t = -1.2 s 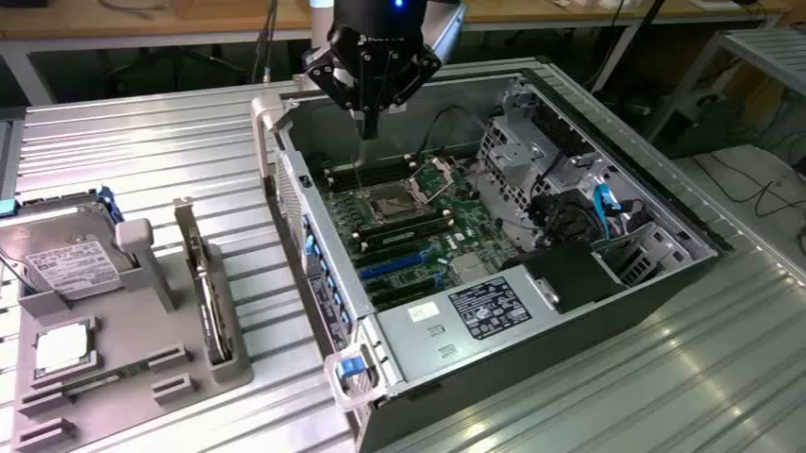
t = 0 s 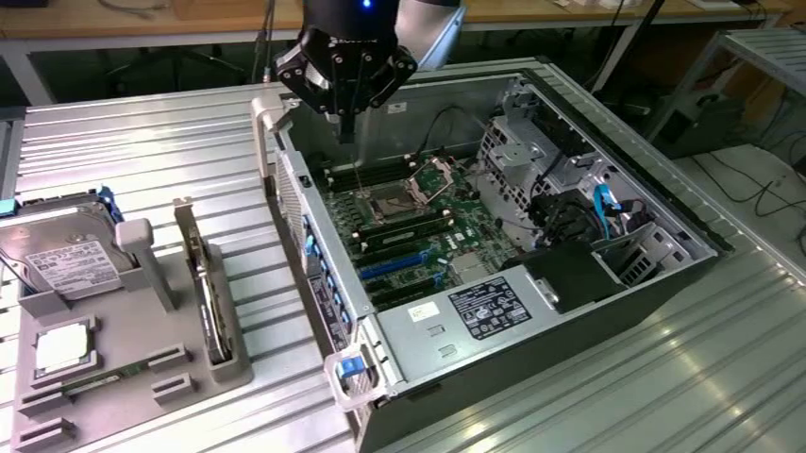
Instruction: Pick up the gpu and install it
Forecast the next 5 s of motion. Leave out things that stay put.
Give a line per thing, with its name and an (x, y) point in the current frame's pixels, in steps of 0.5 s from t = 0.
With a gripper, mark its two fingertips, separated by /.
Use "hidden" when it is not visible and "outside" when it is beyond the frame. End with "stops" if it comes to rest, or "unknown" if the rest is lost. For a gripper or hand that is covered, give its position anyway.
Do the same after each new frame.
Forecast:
gripper: (345, 137)/(344, 137) (336, 138)/(335, 138) (327, 140)/(326, 140) (320, 141)/(320, 141) (314, 142)/(314, 142) (308, 143)/(308, 143) (302, 144)/(301, 144) (295, 145)/(295, 145) (288, 146)/(287, 147) (280, 148)/(279, 148) (273, 149)/(272, 149)

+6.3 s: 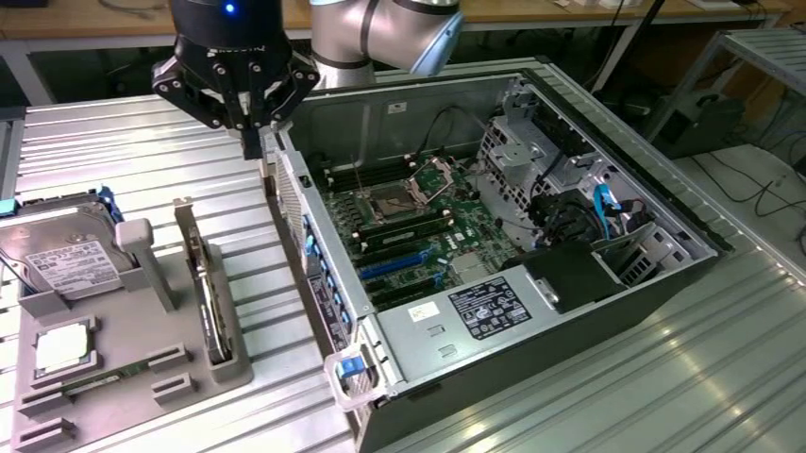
gripper: (254, 152)/(253, 152) (246, 153)/(246, 154) (234, 156)/(233, 156) (221, 158)/(220, 158) (202, 161)/(202, 161) (196, 163)/(196, 163) (191, 165)/(191, 165) (179, 167)/(179, 167) (162, 171)/(161, 171) (141, 175)/(141, 175) (137, 176)/(137, 176)

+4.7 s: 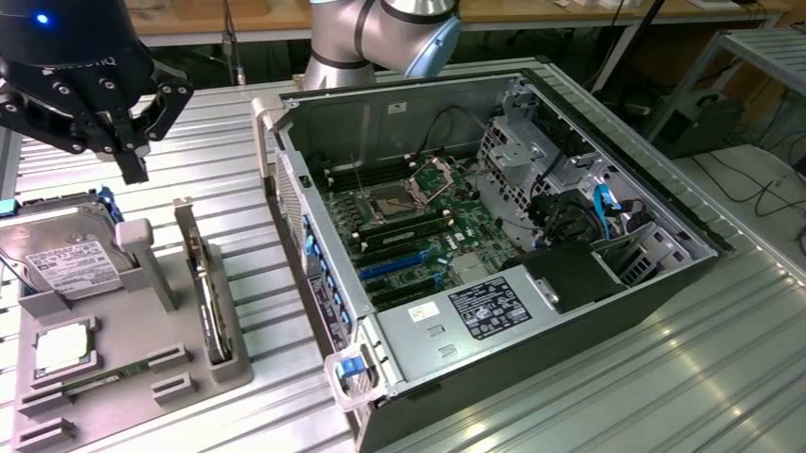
gripper: (138, 175)/(137, 176) (137, 176)/(137, 177) (139, 181)/(138, 181) (150, 183)/(149, 183) (154, 189)/(153, 189) (156, 192)/(156, 192) (156, 192)/(156, 192) (156, 192)/(156, 193) (160, 192)/(152, 193) (175, 188)/(135, 196) (183, 190)/(126, 203)

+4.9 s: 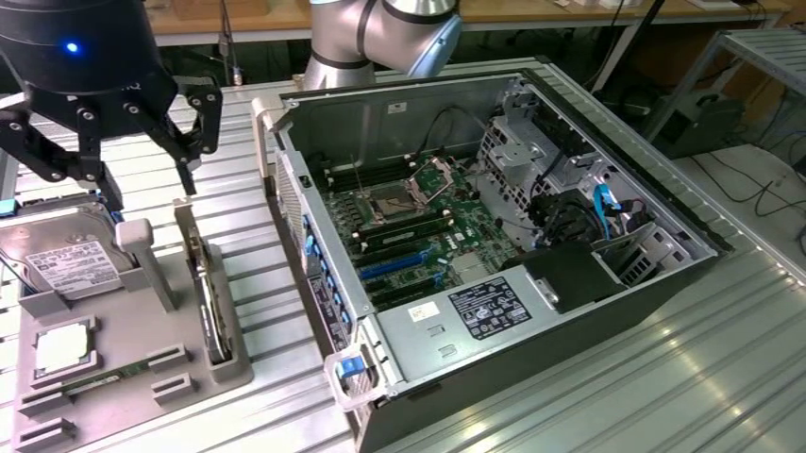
gripper: (183, 188)/(126, 201) (190, 198)/(124, 213) (196, 206)/(133, 221) (201, 220)/(138, 235) (207, 230)/(145, 246) (218, 238)/(159, 254) (220, 244)/(162, 259) (222, 250)/(165, 265) (223, 255)/(168, 271) (225, 260)/(170, 276) (224, 266)/(171, 281)

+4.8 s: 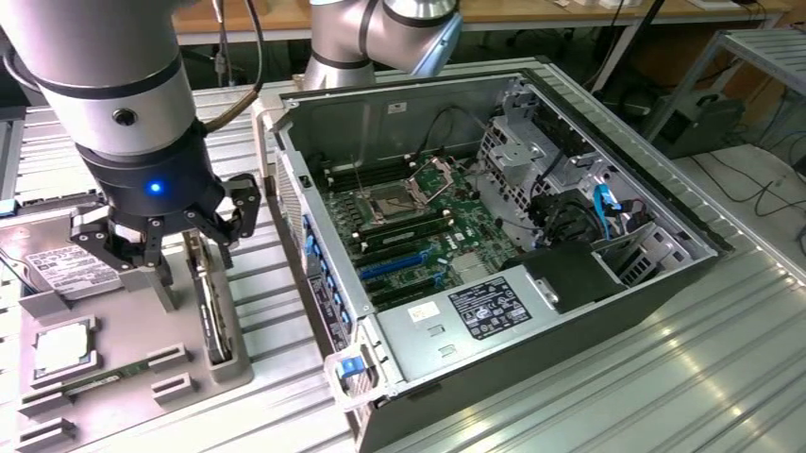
gripper: (225, 263)/(172, 279) (222, 269)/(168, 285) (223, 274)/(171, 290) (225, 279)/(173, 295) (226, 284)/(175, 299) (227, 288)/(178, 304) (229, 293)/(180, 308) (230, 297)/(182, 312) (231, 300)/(184, 315) (232, 300)/(185, 315) (226, 303)/(191, 314)

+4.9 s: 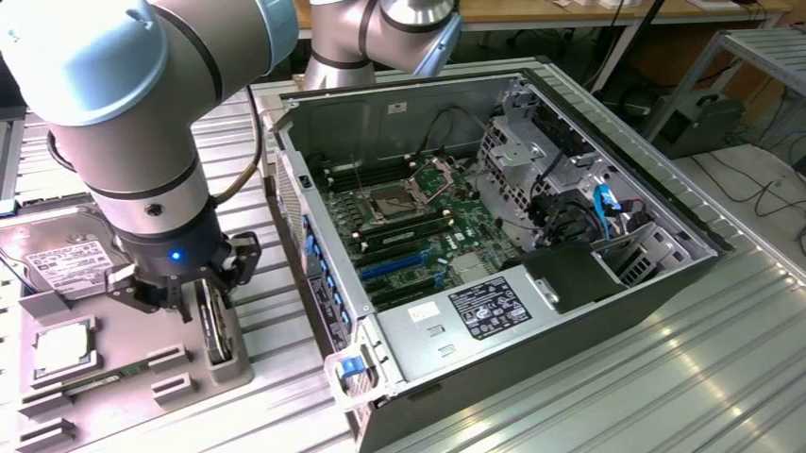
graphics card: (205, 291) (205, 291) (205, 290) (203, 287) (201, 285) (197, 278) (191, 268) (184, 253) (178, 239) (173, 226) (164, 208)
gripper: (229, 302)/(188, 315) (220, 305)/(198, 313) (218, 306)/(200, 312) (218, 306)/(200, 312) (216, 301)/(198, 307) (211, 289)/(192, 294) (206, 277)/(187, 283) (200, 261)/(179, 267) (194, 245)/(172, 251) (188, 230)/(165, 236) (179, 207)/(155, 212)

